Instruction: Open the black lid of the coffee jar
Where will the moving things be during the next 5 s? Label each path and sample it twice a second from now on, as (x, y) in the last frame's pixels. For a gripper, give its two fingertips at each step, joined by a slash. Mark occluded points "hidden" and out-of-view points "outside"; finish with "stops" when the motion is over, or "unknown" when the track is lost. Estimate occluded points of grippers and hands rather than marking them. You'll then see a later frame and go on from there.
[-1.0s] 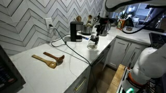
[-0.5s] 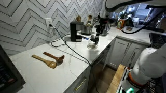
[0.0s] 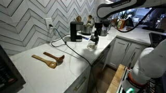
gripper: (99, 36)/(97, 39) (98, 35)/(96, 40) (97, 35)/(95, 40) (97, 35)/(95, 40) (97, 34)/(95, 40) (96, 35)/(93, 40) (95, 35)/(91, 40) (94, 36)/(91, 41) (95, 36)/(92, 41) (95, 35)/(92, 40) (96, 33)/(92, 38)

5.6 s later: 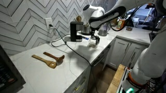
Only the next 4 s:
black coffee jar lid: (95, 36) (96, 35) (97, 35) stops
gripper: (97, 31)/(94, 36) (100, 29)/(96, 34) (101, 29)/(98, 34) (102, 29)/(99, 34) (103, 28)/(99, 34) (101, 29)/(97, 33) (100, 27)/(96, 31) (100, 23)/(95, 26) (102, 21)/(97, 24)

